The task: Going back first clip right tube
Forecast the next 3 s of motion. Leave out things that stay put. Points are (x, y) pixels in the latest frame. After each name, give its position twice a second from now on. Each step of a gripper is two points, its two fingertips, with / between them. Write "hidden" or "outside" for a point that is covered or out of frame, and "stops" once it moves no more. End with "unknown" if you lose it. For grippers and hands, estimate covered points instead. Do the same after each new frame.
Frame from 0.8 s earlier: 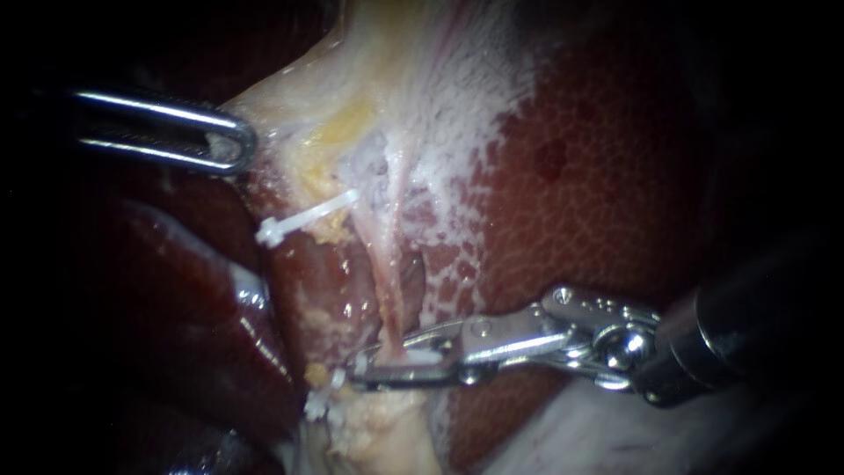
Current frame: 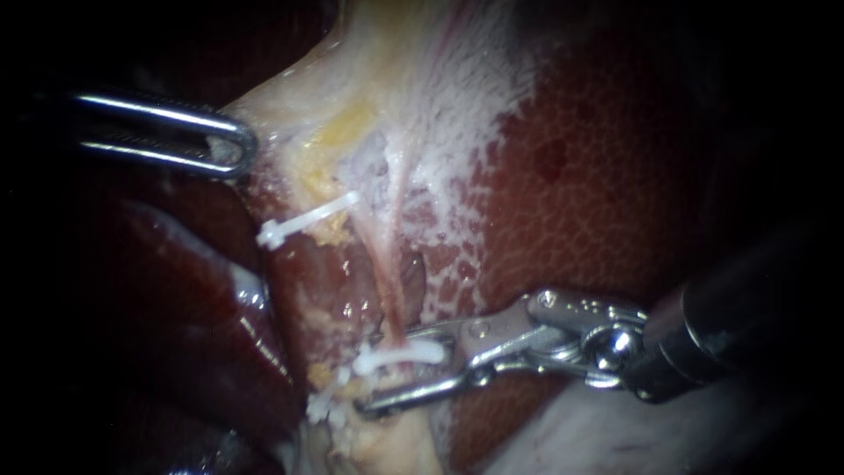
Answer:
pale yellow gallbladder tissue: (353, 116) (353, 116) (353, 116) (353, 116) (353, 116) (376, 119) (389, 123)
white surgical clip: (306, 220) (305, 221) (306, 224) (308, 227) (310, 227) (348, 239) (378, 245)
white surgical clip: (400, 355) (395, 355) (395, 355) (398, 354) (401, 354) (415, 351) (421, 350)
left gripper: (255, 146)/(251, 158) (253, 146)/(249, 158) (253, 150)/(250, 161) (256, 156)/(252, 168) (261, 156)/(257, 168) (309, 175)/(305, 187) (335, 191)/(331, 203)
right gripper: (367, 347)/(360, 409) (377, 321)/(379, 394) (415, 289)/(423, 373) (481, 253)/(490, 345) (508, 236)/(517, 334) (514, 236)/(522, 335) (522, 236)/(533, 338)

